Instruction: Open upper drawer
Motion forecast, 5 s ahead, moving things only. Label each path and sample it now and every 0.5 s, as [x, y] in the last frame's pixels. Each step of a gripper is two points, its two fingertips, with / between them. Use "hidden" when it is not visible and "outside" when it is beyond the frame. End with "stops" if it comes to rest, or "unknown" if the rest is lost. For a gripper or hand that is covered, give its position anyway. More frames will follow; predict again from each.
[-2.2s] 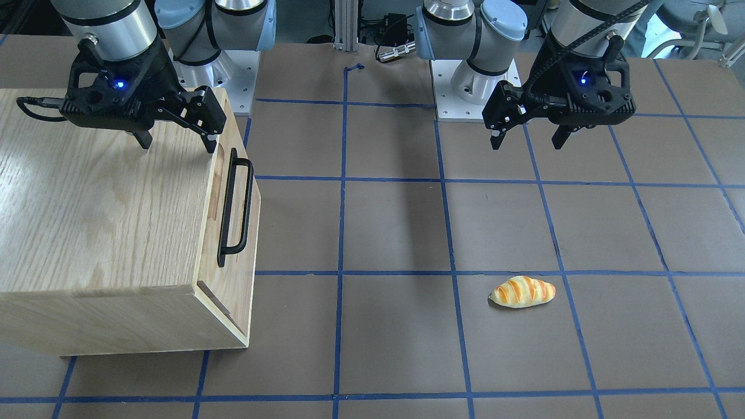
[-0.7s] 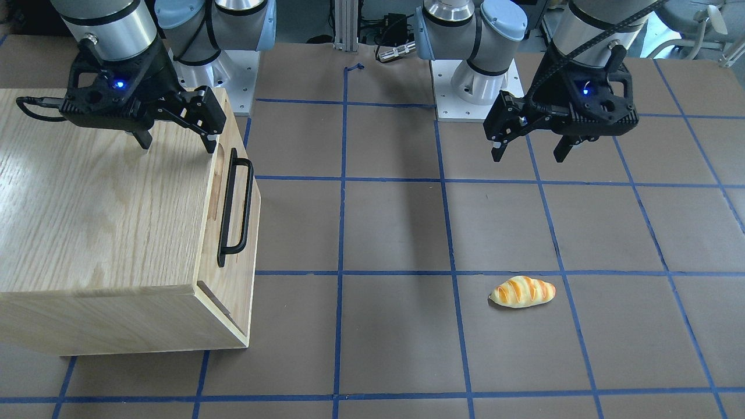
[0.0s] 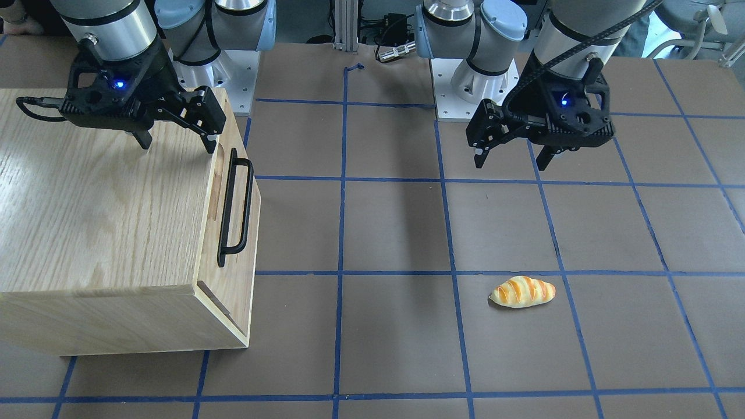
robot's left gripper: [521, 172]/[464, 169] [447, 197]/[391, 189] [372, 209]/[318, 199] [331, 215]/[279, 209] [312, 213]/[258, 211] [305, 208]/[252, 208] [298, 204]/[246, 205] [296, 207]/[245, 208] [295, 208]/[245, 210] [300, 212]/[249, 214] [306, 215]/[255, 218]

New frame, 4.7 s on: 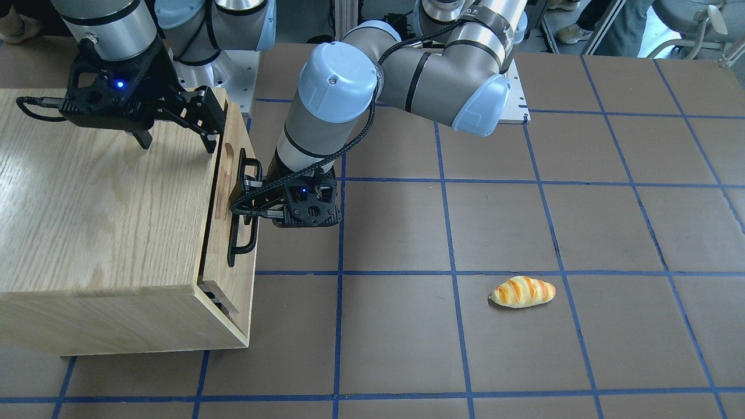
wooden upper drawer with black handle: [157, 206] [162, 206] [167, 206] [177, 206] [192, 206] [209, 206] [225, 206] [241, 206] [254, 206] stops
robot's left gripper: [304, 214]/[253, 217] [310, 216]/[259, 219] [315, 216]/[264, 220] [322, 212]/[271, 217] [337, 214]/[288, 221] [354, 217]/[305, 226] [369, 217]/[320, 227] [387, 219]/[339, 229] [398, 217]/[350, 228] [400, 214]/[352, 224] [418, 194]/[365, 204]

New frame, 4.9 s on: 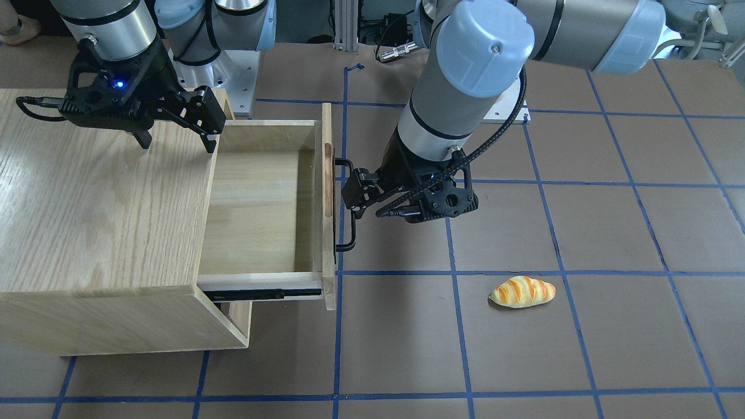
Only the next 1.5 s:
robot's left gripper: [411, 200]/[360, 211] [473, 179]/[413, 184] [560, 171]/[496, 172] [580, 165]/[519, 163]

